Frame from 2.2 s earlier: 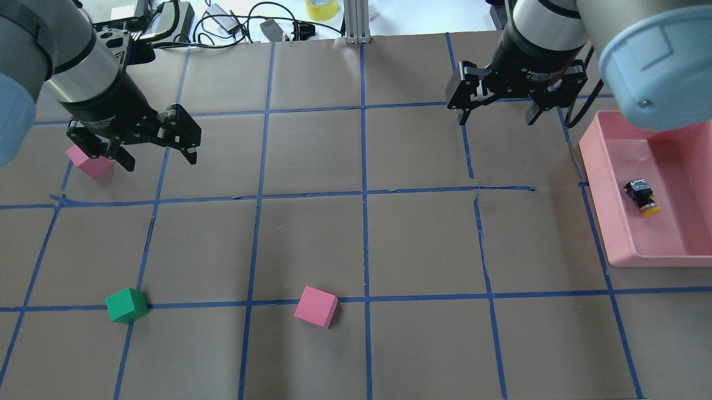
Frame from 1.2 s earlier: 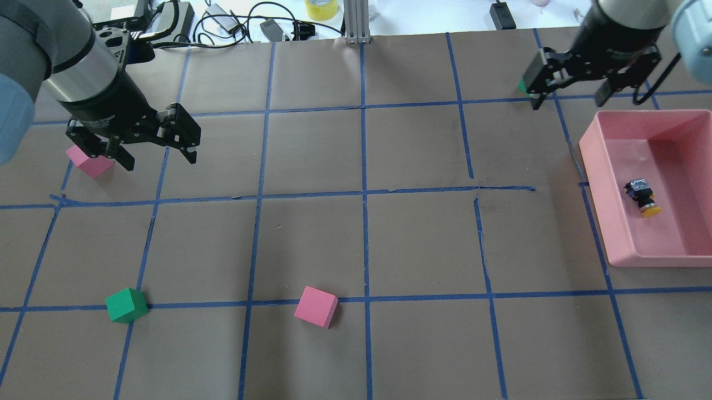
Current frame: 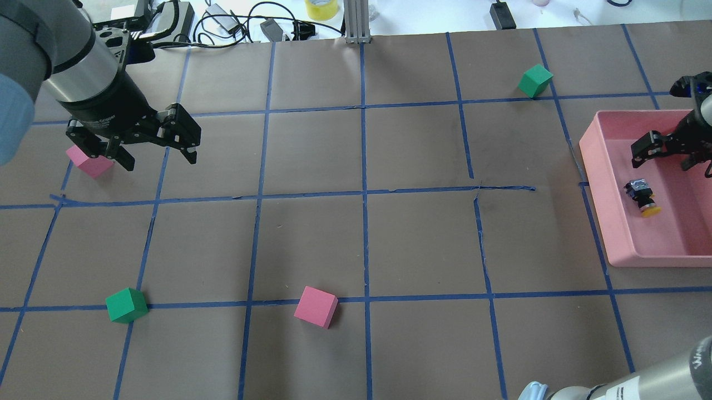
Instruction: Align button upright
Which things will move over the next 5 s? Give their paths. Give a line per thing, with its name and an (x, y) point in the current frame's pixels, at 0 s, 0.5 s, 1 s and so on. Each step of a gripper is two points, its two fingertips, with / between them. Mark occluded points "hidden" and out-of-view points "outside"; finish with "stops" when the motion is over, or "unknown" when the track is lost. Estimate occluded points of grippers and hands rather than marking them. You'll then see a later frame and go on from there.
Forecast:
black push button with yellow cap: (642, 197) (642, 197) (642, 197) (642, 197) (642, 197) (642, 197) (641, 197) (640, 197) (638, 198) (640, 187) (645, 163)
robot's right gripper: (638, 163)/(684, 165) (632, 172)/(676, 176) (631, 172)/(676, 177) (630, 173)/(674, 178) (624, 180)/(665, 180) (622, 183)/(663, 181) (619, 186)/(659, 183) (619, 189)/(657, 186) (621, 192)/(650, 189) (626, 193)/(643, 191) (638, 176)/(655, 173)

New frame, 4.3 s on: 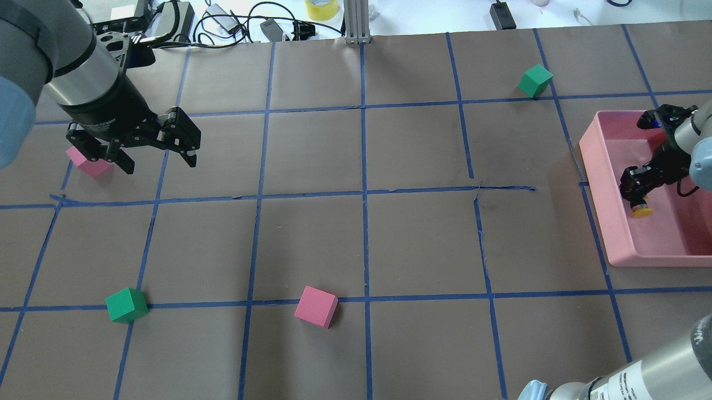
black push button with yellow cap: (637, 198) (643, 174) (648, 149) (610, 125) (486, 123) (402, 141) (377, 157) (369, 171) (361, 186) stops
robot's right gripper: (626, 193)/(643, 191) (630, 189)/(646, 187) (643, 153)/(661, 149) (605, 116)/(626, 113) (474, 114)/(494, 113) (382, 133)/(400, 133) (356, 151)/(373, 151) (347, 168)/(364, 169) (350, 182)/(367, 182) (350, 184)/(368, 183) (341, 175)/(379, 171)

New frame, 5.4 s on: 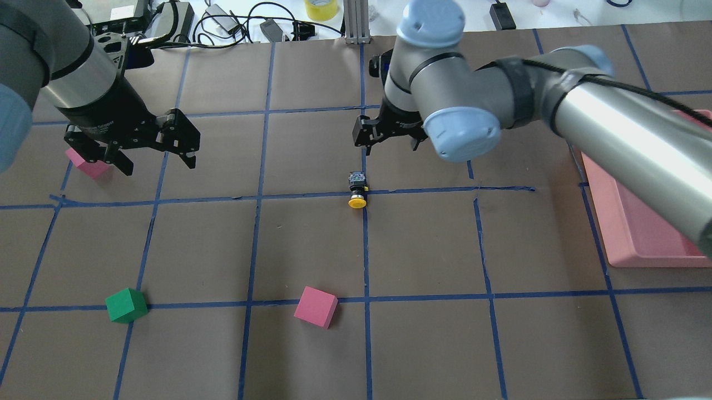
robot's left gripper: (134, 170)/(192, 163) (132, 151)/(190, 144) (135, 153)/(192, 146) (167, 201)/(220, 196) (197, 226)/(248, 224) (244, 228)/(292, 228) (283, 213)/(329, 213) (299, 198)/(341, 198) (315, 189)/(354, 187) (321, 189)/(359, 187) (327, 191)/(364, 189)
robot's right gripper: (372, 150)/(415, 146) (490, 110)/(548, 105) (503, 98)/(568, 96) (484, 99)/(550, 96) (498, 88)/(563, 87) (502, 92)/(566, 92) (502, 98)/(566, 98) (500, 100)/(564, 100) (497, 95)/(562, 95) (493, 98)/(558, 98) (493, 101)/(557, 101)

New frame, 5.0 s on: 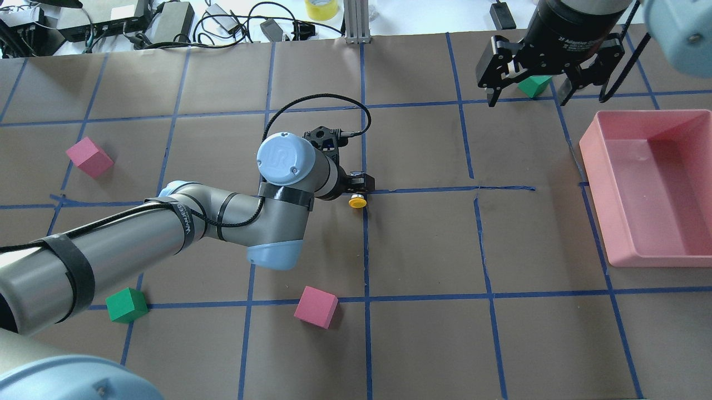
black push button with yellow cap: (358, 190) (358, 190) (358, 190) (354, 190) (352, 185) (350, 185) (355, 192) (364, 202) (365, 206) (365, 209) (364, 214)
robot's left gripper: (327, 191)/(364, 189) (329, 195)/(366, 193) (333, 196)/(365, 194) (345, 197)/(361, 196) (346, 193)/(360, 191) (345, 193)/(359, 188) (355, 203)/(366, 193) (368, 210)/(375, 197) (370, 215)/(375, 202) (369, 215)/(373, 201) (366, 220)/(370, 207)
robot's right gripper: (493, 101)/(557, 101) (493, 102)/(557, 102) (493, 103)/(556, 103) (493, 104)/(556, 103) (493, 105)/(557, 104) (493, 105)/(557, 104) (494, 107)/(558, 106) (495, 111)/(560, 110) (495, 119)/(558, 118) stops

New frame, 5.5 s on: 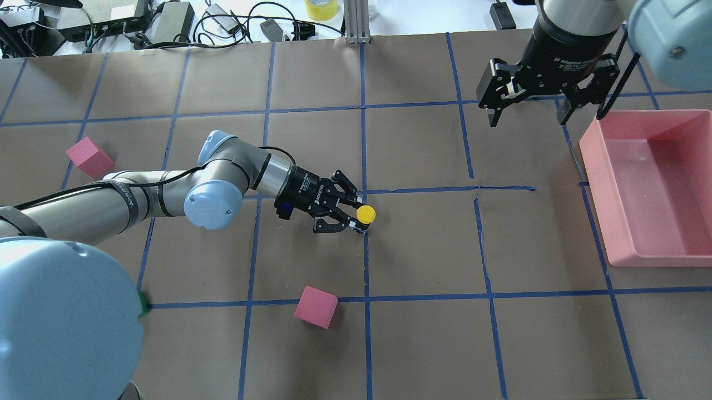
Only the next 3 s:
robot's left gripper: (366, 225)/(370, 212) (356, 228)/(364, 201) (340, 223)/(349, 186) (305, 191)/(317, 152) (233, 154)/(265, 122) (149, 114)/(201, 101) (121, 119)/(181, 112)

